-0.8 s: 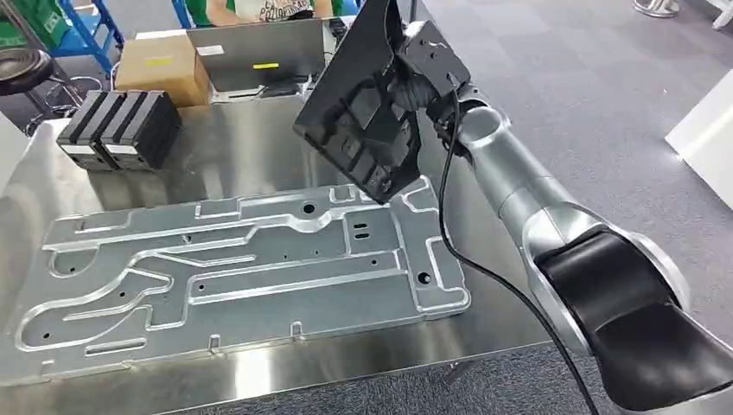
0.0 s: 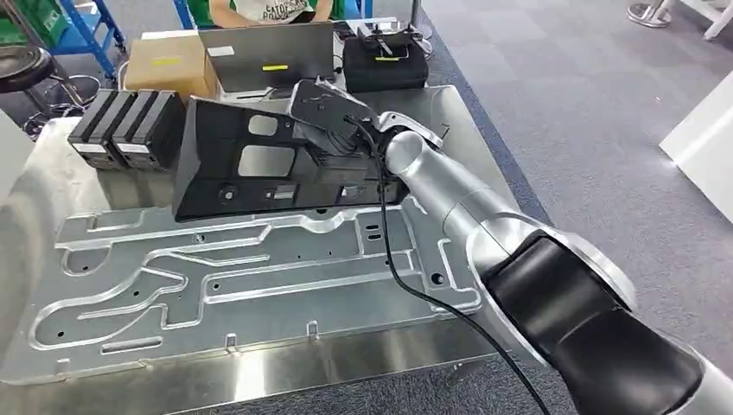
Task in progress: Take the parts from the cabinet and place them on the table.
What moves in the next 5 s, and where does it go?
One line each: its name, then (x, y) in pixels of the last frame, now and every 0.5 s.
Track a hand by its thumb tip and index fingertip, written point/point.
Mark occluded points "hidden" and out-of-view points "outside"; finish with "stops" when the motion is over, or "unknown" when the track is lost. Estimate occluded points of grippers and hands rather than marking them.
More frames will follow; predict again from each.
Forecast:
black plastic panel: (289, 157) (319, 169) (349, 180) (354, 195) (333, 208) (322, 200) (331, 200) (325, 200) (326, 194) (311, 177) (313, 154)
right robot hand: (305, 138)/(314, 117) (312, 152)/(310, 127) (320, 167)/(307, 138) (317, 176)/(311, 155) (297, 187)/(301, 155) (299, 153)/(303, 123) (347, 96)/(347, 34) (476, 161)/(518, 71) (615, 294)/(667, 213) (688, 371)/(730, 332) (671, 386)/(721, 340)

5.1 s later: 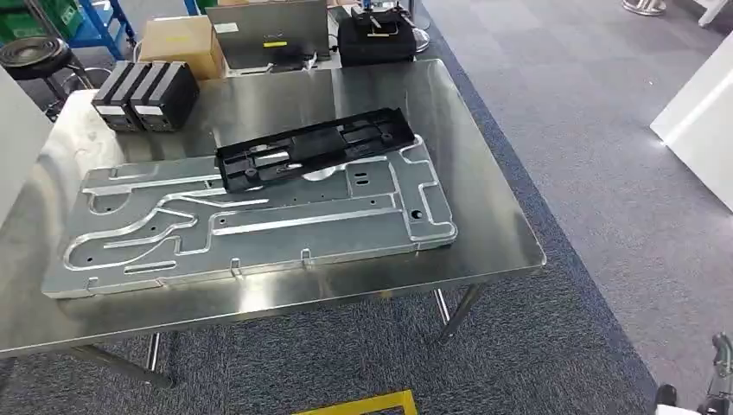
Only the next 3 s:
black plastic panel: (315, 149) (298, 124) (306, 105) (302, 83) (303, 62) (300, 47) (304, 41)
robot's right hand: (708, 360) outside outside outside outside outside outside

